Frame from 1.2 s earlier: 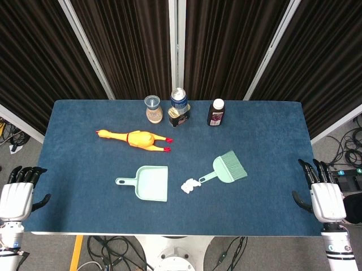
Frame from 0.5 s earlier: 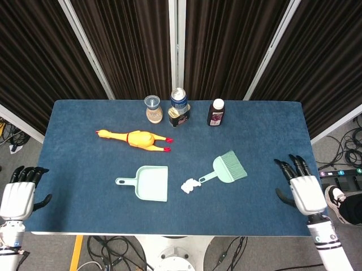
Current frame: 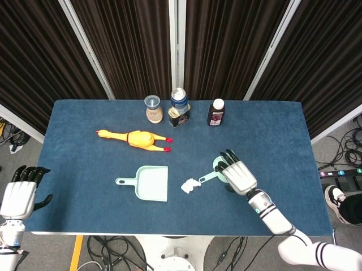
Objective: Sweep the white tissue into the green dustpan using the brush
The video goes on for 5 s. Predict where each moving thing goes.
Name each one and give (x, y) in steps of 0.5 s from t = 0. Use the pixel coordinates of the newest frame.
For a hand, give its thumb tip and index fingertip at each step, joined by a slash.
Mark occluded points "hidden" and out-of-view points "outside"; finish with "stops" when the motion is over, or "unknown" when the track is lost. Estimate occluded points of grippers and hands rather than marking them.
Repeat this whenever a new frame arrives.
green hand brush: (227, 168) (227, 168) (227, 168) (228, 167) (229, 163) (231, 158) (233, 155) (234, 156) (234, 158) (235, 158) (232, 162)
left robot hand: (52, 195)/(50, 170) (49, 198)/(47, 172) (48, 198)/(46, 173) (52, 195)/(51, 170) (72, 187)/(75, 163) (97, 184)/(104, 163) (115, 188)/(124, 169) (116, 188)/(123, 172) (118, 188)/(124, 173) (122, 189)/(128, 175) (123, 188)/(129, 175)
right robot hand: (226, 187)/(215, 169) (204, 180)/(195, 169) (203, 181)/(195, 172) (204, 179)/(198, 170) (213, 170)/(207, 160) (219, 162)/(215, 151) (221, 158)/(218, 147) (222, 159)/(219, 148) (222, 160)/(219, 150) (223, 161)/(220, 150) (220, 164)/(217, 153)

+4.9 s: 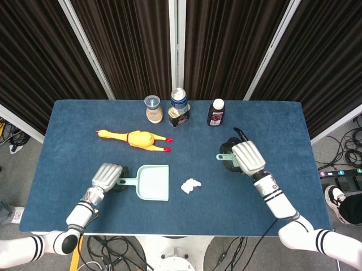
green hand brush: (235, 160) (221, 173) (205, 183) (187, 183) (180, 183) (191, 179) (210, 173) (186, 181) (173, 178) (191, 174) (217, 172)
green dustpan: (148, 182) (154, 185) (159, 185) (163, 185) (170, 187) (169, 185) (163, 184) (170, 183) (173, 184) (167, 181) (164, 181)
crumpled white tissue: (191, 185) (191, 185) (188, 185) (180, 187) (171, 192) (174, 192) (182, 191) (183, 190) (176, 190) (170, 188) (168, 188)
left robot hand: (122, 188)/(127, 174) (128, 189)/(133, 176) (133, 189)/(138, 176) (137, 189)/(142, 176) (144, 191)/(149, 178) (143, 190)/(147, 177) (138, 189)/(142, 177) (144, 188)/(148, 176) (147, 189)/(150, 177) (141, 187)/(145, 174) (134, 183)/(139, 161)
right robot hand: (223, 162)/(221, 151) (209, 174)/(205, 164) (193, 185)/(190, 174) (176, 185)/(174, 175) (167, 187)/(165, 177) (178, 183)/(176, 173) (198, 177)/(195, 167) (174, 183)/(171, 173) (162, 181)/(159, 171) (181, 177)/(177, 168) (206, 183)/(198, 172)

